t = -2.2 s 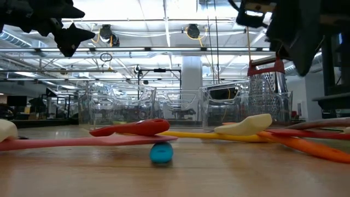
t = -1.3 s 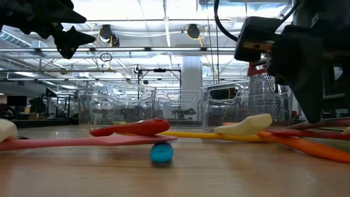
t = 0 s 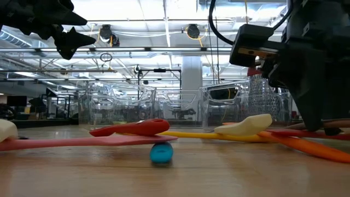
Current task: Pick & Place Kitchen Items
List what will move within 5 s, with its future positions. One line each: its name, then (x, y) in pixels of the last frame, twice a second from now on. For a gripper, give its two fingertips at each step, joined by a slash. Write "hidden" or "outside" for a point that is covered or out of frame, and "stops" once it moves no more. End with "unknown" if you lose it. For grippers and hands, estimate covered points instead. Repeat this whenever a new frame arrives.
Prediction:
brown-handled utensil: (326, 124) (310, 82) (293, 39) (233, 22) (174, 6) (162, 3) (162, 2) (161, 3) (162, 4) (150, 25) (133, 43)
robot's left gripper: (96, 41)/(87, 23) (96, 40)/(87, 23) (97, 38)/(88, 20) (104, 29)/(100, 10) (116, 19)/outside (153, 9)/outside (177, 15)/outside (168, 18)/outside (171, 8)/(171, 7) (161, 30)/(162, 28) (139, 51)/(140, 50)
robot's right gripper: (317, 143)/(328, 146) (316, 116)/(324, 118) (302, 36)/(309, 38) (185, 15)/(188, 19) (160, 9)/(160, 13) (159, 8)/(160, 12) (160, 6)/(160, 10) (161, 7)/(162, 12) (161, 9)/(162, 13) (166, 17)/(168, 28) (169, 21)/(171, 32)

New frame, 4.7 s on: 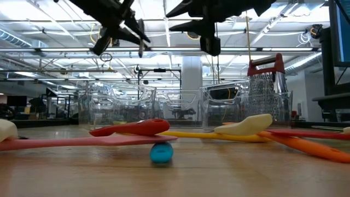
brown-handled utensil: (141, 37) (128, 48) (118, 59) (116, 64) (112, 68) (108, 71) (107, 78) (112, 88) (116, 98) (114, 106) (112, 115)
robot's left gripper: (150, 43)/(151, 42) (137, 54)/(137, 53) (123, 70)/(124, 70) (120, 74)/(121, 74) (116, 78)/(117, 78) (111, 81)/(112, 81) (113, 88)/(114, 88) (114, 95)/(115, 95) (118, 106)/(119, 106) (112, 111)/(113, 110) (111, 117)/(115, 116)
robot's right gripper: (168, 22)/(170, 33) (171, 21)/(172, 33) (180, 5)/(179, 13) outside outside outside outside outside outside (253, 7)/(252, 10) outside

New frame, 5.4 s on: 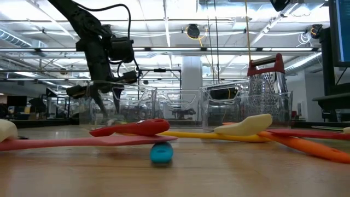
robot's left gripper: (108, 117)/(119, 114) (119, 91)/(129, 84) (125, 62)/(133, 52) (124, 37)/(130, 23) (123, 10)/outside (107, 11)/outside (80, 22)/(99, 0) (69, 43)/(96, 25) (105, 81)/(130, 64) (114, 100)/(140, 84) (110, 112)/(136, 98)
robot's right gripper: outside outside/(257, 2) outside/(257, 3) outside/(257, 1) outside/(257, 2) outside/(257, 2) outside/(257, 2) outside/(257, 3) (260, 2)/(258, 5) stops

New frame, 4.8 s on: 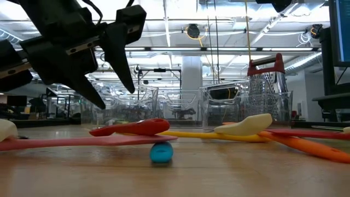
red-handled peeler: (130, 128) (130, 128) (130, 128) (130, 128) (130, 126) (130, 115) (130, 103) (136, 44) (140, 22) (111, 48) (113, 68)
yellow spatula: (198, 136) (198, 136) (198, 136) (199, 135) (204, 132) (208, 135) (212, 137) stops
orange spatula: (293, 142) (293, 142) (293, 142) (294, 141) (297, 135) (297, 138) stops
red spatula: (316, 134) (316, 134) (316, 134) (318, 133) (326, 131) (331, 134) (336, 138) stops
robot's left gripper: (108, 108)/(134, 93) (106, 115)/(132, 101) (110, 148)/(137, 132) (107, 153)/(133, 139) (124, 145)/(127, 143) (127, 140)/(130, 138) (131, 113)/(134, 111) (140, 54)/(141, 52) (144, 28)/(145, 27) (115, 53)/(116, 52) (117, 78)/(118, 78)

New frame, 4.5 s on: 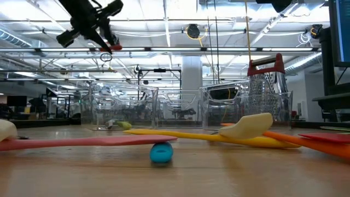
red-handled peeler: (111, 48) (113, 68) (115, 88) (115, 99) (117, 106) (117, 121) (117, 125) stops
robot's left gripper: (115, 53)/(116, 52) (117, 78)/(118, 78) (117, 94)/(118, 94) (116, 104)/(118, 103) (118, 111)/(120, 111) (116, 112)/(123, 110) (118, 99)/(130, 94) (129, 60)/(139, 51) (129, 39)/(139, 26) (109, 21)/(124, 6) (86, 27)/(109, 11)
robot's right gripper: (260, 3)/(258, 5) (260, 3)/(258, 6) (260, 3)/(258, 6) outside/(256, 2) outside/(256, 2) outside/(257, 2) outside/(257, 2) outside/(256, 1) outside outside outside

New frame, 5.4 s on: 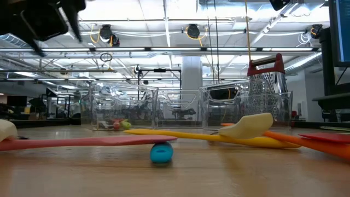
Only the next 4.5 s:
cream-handled utensil: (5, 131) (5, 131) (5, 131) (5, 131) (5, 131) (7, 133) (26, 127) (51, 106) (121, 49) (172, 8)
pink spatula: (82, 142) (82, 142) (82, 142) (82, 142) (82, 142) (81, 142) (82, 133) (81, 136) (80, 139) (80, 139)
robot's left gripper: (45, 56)/(81, 43) outside/(37, 78) outside/(39, 96) outside/(37, 107) outside/(39, 142) outside/(29, 151) (35, 147)/(42, 145) (71, 115)/(75, 113) (135, 63)/(137, 61) (180, 7)/(181, 5)

